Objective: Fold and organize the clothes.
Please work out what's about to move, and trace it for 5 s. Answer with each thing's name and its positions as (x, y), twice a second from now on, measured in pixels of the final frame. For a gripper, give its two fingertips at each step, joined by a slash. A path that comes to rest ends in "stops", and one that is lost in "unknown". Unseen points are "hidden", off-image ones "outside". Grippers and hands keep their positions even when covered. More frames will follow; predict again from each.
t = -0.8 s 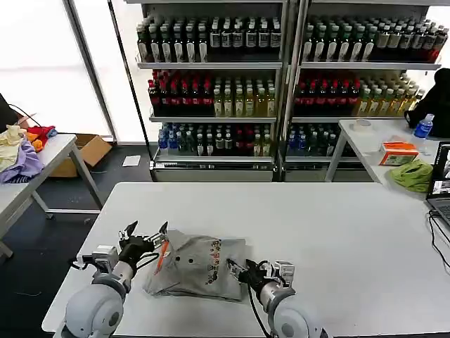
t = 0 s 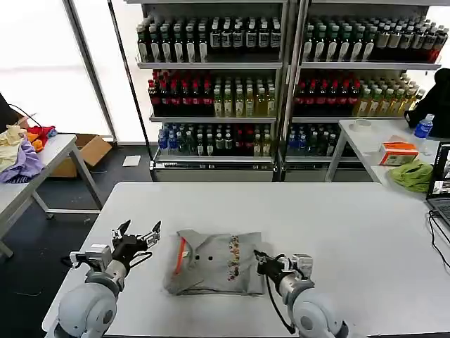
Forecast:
folded gray polo shirt: (217, 263) (254, 255) (270, 251) stops
robot's left gripper: (133, 220)/(158, 220) (139, 221)/(164, 222) (143, 222)/(167, 224) (147, 228)/(171, 229) (150, 232)/(174, 233) (150, 232)/(174, 234) (152, 234)/(176, 235) (151, 239)/(175, 241) (148, 241)/(173, 243) (139, 231)/(166, 233) (131, 220)/(159, 221)
robot's right gripper: (253, 250)/(253, 250) (291, 242)/(291, 242) (301, 232)/(324, 230) (285, 238)/(309, 237) (287, 251)/(311, 252) (288, 260)/(312, 262) (295, 240)/(320, 242) (287, 220)/(311, 221) (283, 232)/(306, 233) (297, 217)/(321, 217) (367, 203)/(400, 206)

